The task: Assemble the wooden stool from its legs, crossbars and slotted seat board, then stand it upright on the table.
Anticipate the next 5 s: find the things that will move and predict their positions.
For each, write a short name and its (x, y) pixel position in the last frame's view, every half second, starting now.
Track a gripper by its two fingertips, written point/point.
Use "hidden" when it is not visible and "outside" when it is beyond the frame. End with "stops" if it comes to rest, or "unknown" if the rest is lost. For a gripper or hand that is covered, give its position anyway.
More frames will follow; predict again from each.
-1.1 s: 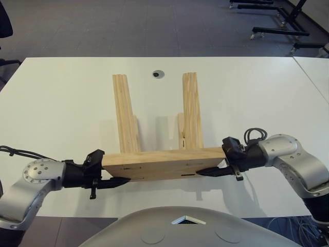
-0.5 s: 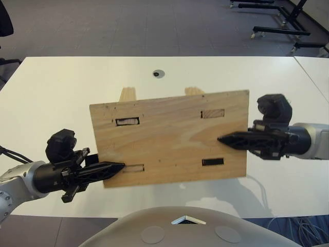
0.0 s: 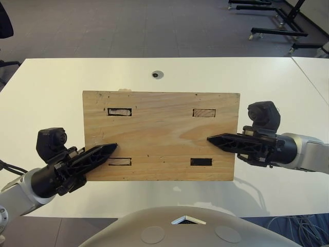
wooden stool: (161, 135) (189, 150) (179, 141) (177, 151) (149, 137) (113, 114) (169, 84) (160, 99) (161, 98) (162, 98) (159, 81)
left gripper: (117, 145)/(116, 149) (136, 158)/(133, 162) (114, 132)/(116, 135) (103, 123)/(112, 120) (83, 110)/(85, 115) (36, 98)/(42, 100) (68, 101)/(77, 101) (83, 108)/(89, 107) (82, 122)/(88, 118) (87, 115)/(91, 108) (117, 97)/(115, 92)
right gripper: (207, 138)/(208, 141) (244, 149)/(242, 151) (236, 137)/(235, 138) (242, 132)/(240, 131) (198, 112)/(198, 116) (152, 85)/(154, 91) (215, 61)/(212, 71) (199, 78)/(197, 86) (204, 67)/(197, 91) (248, 143)/(215, 133) (183, 119)/(182, 113)

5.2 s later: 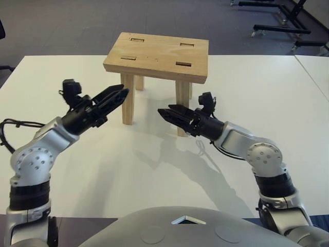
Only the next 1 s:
wooden stool: (157, 75) (161, 70) (164, 66)
left gripper: (129, 90)/(124, 85) (127, 79)/(115, 75) (125, 69)/(106, 65)
right gripper: (157, 110)/(168, 105) (176, 83)/(192, 78) (195, 56)/(216, 51)

